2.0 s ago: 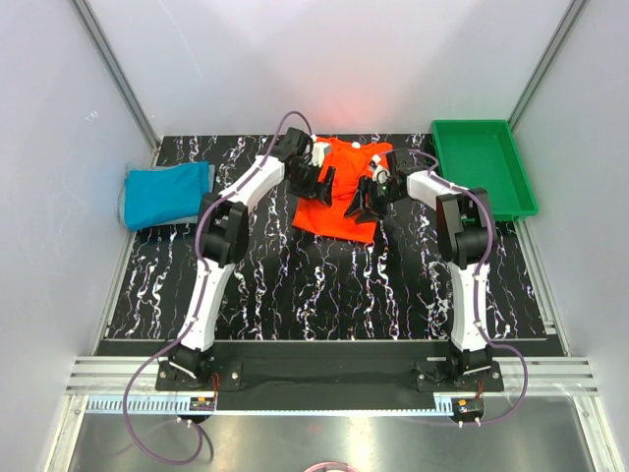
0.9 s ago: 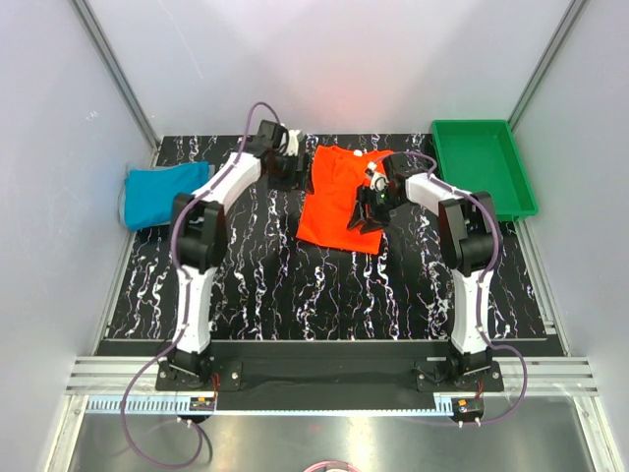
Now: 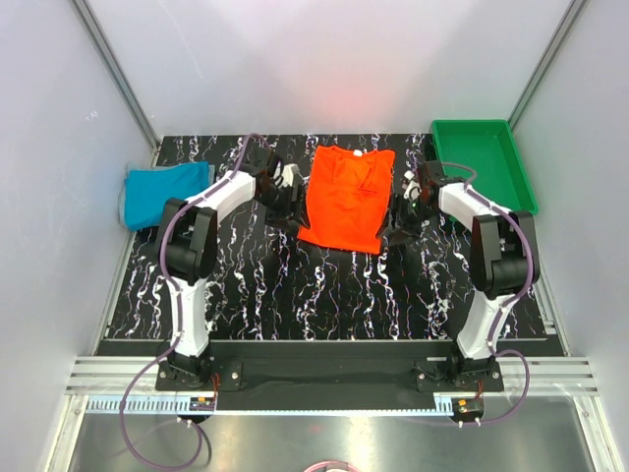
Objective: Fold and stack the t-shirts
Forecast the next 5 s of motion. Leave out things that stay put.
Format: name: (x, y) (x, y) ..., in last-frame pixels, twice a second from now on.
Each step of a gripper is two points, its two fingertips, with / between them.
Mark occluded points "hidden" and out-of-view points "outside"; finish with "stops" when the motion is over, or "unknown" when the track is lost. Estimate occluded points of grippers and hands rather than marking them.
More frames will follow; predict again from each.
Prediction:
orange t-shirt: (347, 199) (347, 199) (347, 199) (347, 199) (346, 199) (341, 200) (336, 201) (332, 206) (331, 205) stops
robot's left gripper: (290, 229)/(309, 227) (300, 233)/(316, 231) (303, 235)/(318, 233) (294, 233)/(310, 231) (303, 236)/(304, 236) (303, 242)/(303, 242) (302, 235)/(302, 235) (298, 242)/(298, 242) (296, 219)/(296, 219) (291, 209)/(291, 209) (290, 207)/(290, 207)
robot's right gripper: (377, 237)/(390, 243) (376, 251)/(384, 255) (375, 253)/(378, 255) (376, 254)/(376, 254) (376, 254)/(376, 254) (378, 250)/(378, 250) (380, 238)/(380, 238) (381, 226)/(381, 226) (378, 197)/(378, 197) (363, 182)/(363, 182) (360, 177)/(360, 177)

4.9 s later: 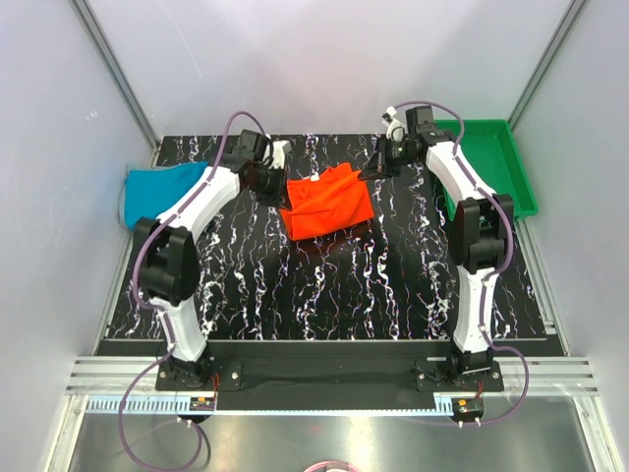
orange t-shirt: (327, 204) (323, 197) (318, 181) (319, 176) (322, 175) (323, 175) (324, 180) (325, 196) (327, 211) stops
robot's left gripper: (290, 208)/(290, 208) (283, 195)/(283, 195) (279, 173)/(279, 173) (278, 161)/(285, 162) (287, 161)/(299, 163) (308, 182)/(319, 183) (308, 199)/(326, 199) (306, 215)/(325, 215) (303, 236)/(328, 238) (269, 184)/(292, 190) (280, 198)/(300, 204)
robot's right gripper: (360, 178)/(360, 178) (353, 171)/(353, 171) (350, 161)/(350, 161) (352, 160)/(352, 160) (354, 158)/(354, 158) (354, 162)/(354, 162) (355, 176)/(355, 176) (358, 189)/(358, 189) (360, 193)/(360, 193) stops

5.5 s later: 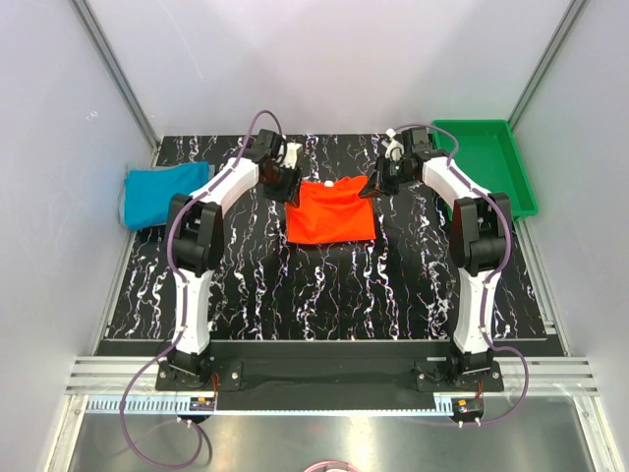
orange t-shirt: (330, 211) (330, 211) (330, 211) (328, 201) (330, 195) stops
robot's left gripper: (285, 202)/(298, 205) (289, 207)/(297, 208) (295, 206)/(295, 206) (298, 183)/(298, 183) (294, 177)/(300, 179) (288, 154)/(316, 162) (293, 183)/(316, 186) (303, 202)/(323, 200) (303, 204)/(323, 203) (296, 216)/(320, 216) (297, 171)/(323, 174)
robot's right gripper: (360, 196)/(360, 196) (360, 196)/(360, 196) (360, 195)/(360, 195) (360, 185)/(360, 185) (363, 183)/(363, 183) (364, 179)/(378, 183) (351, 174)/(360, 179) (341, 188)/(350, 196) (340, 177)/(349, 185) (343, 179)/(353, 186) (345, 176)/(356, 182)

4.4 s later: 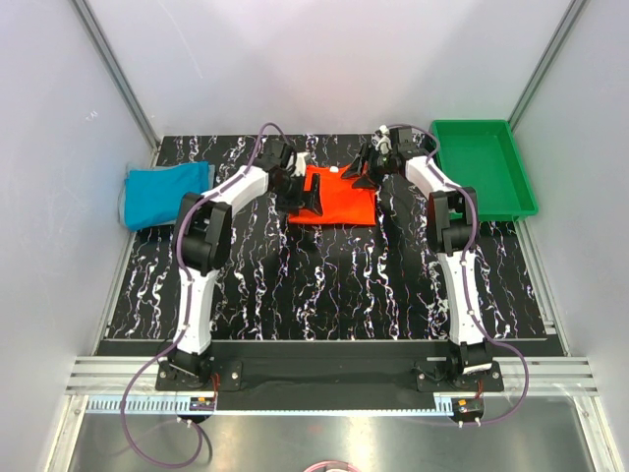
orange t-shirt: (333, 196) (334, 196) (334, 196) (334, 196) (335, 215) (336, 232) (336, 233) (337, 232) (340, 233) (338, 233) (311, 224)
robot's left gripper: (298, 214)/(321, 214) (294, 190)/(321, 193) (302, 188)/(327, 191) (304, 190)/(328, 193) (302, 209)/(326, 210) (293, 223)/(319, 225) (275, 230)/(302, 229) (290, 233)/(314, 229) (305, 232)/(324, 227) (319, 236)/(320, 235) (284, 219)/(284, 219)
robot's right gripper: (343, 179)/(353, 186) (344, 178)/(355, 185) (347, 176)/(358, 181) (346, 179)/(357, 184) (348, 201)/(359, 207) (349, 216)/(360, 223) (349, 215)/(360, 222) (349, 214)/(361, 222) (348, 214)/(360, 222) (348, 214)/(360, 221) (349, 206)/(362, 213)

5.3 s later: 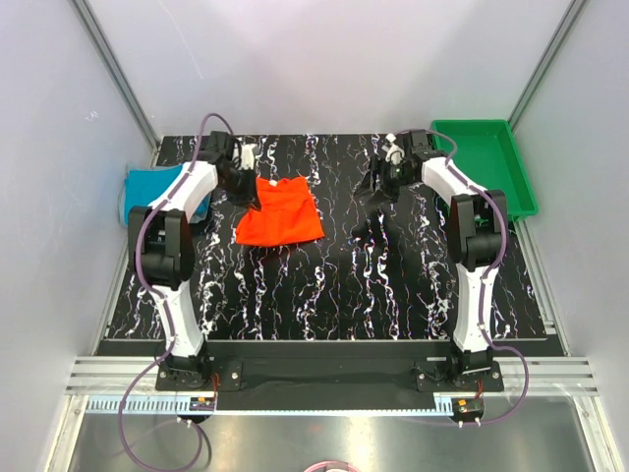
orange t-shirt: (280, 213) (244, 200) (208, 186) (190, 181) (181, 177) (173, 171) (166, 172) (162, 175) (161, 178) (159, 182) (157, 185)
robot's left gripper: (258, 208)/(259, 208) (214, 189)/(215, 189) (188, 174)/(189, 174) (170, 174)/(171, 174) (150, 172)/(151, 172) (152, 161)/(153, 161) (141, 164)/(142, 164) (136, 172)/(137, 172) (130, 179)/(139, 183) (138, 165)/(165, 178) (220, 155)/(251, 163)
robot's right gripper: (355, 197)/(368, 203) (356, 199)/(369, 206) (357, 199)/(370, 206) (357, 200)/(370, 207) (357, 203)/(370, 210) (357, 203)/(370, 210) (357, 204)/(370, 211) (358, 207)/(371, 214) (358, 207)/(372, 214) (359, 207)/(372, 214) (375, 177)/(400, 182)

